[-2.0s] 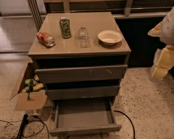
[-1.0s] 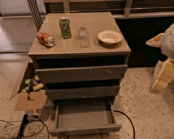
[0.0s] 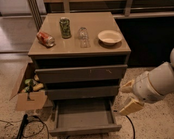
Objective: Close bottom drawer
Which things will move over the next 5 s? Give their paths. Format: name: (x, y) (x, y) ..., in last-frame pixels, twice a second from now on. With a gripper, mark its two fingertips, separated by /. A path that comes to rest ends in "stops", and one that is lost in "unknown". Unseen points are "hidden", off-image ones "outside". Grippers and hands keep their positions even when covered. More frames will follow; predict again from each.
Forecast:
robot gripper: (119, 89)/(119, 113) (113, 103)/(114, 109) (113, 106)/(113, 108) (111, 106)/(111, 108) (107, 108)/(108, 109) (107, 108)/(108, 109) (110, 106)/(110, 108) (107, 107)/(107, 108) (108, 109)/(108, 111) (109, 112)/(109, 114) (106, 117)/(107, 119)

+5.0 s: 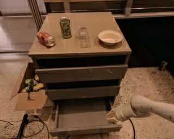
grey drawer: (85, 117) (85, 117) (85, 117) (85, 117) (85, 117) (85, 117) (85, 117) (85, 117) (85, 117) (85, 117) (85, 113)
robot gripper: (106, 117)/(107, 119) (104, 123)/(104, 125) (99, 128)/(100, 130) (99, 129)/(99, 130) (98, 130)/(99, 131) (99, 131)/(99, 133) (99, 133)/(100, 135) (97, 134)/(98, 136) (97, 134)/(98, 136) (97, 133)/(97, 137) (98, 124)/(97, 137)

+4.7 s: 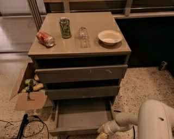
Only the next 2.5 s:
grey drawer: (85, 116) (85, 112) (84, 107) (83, 104) stops
robot gripper: (97, 131)/(97, 138) (98, 121)/(97, 136) (97, 116)/(97, 127) (96, 114)/(96, 119) (96, 114)/(97, 116) (94, 109)/(93, 115)

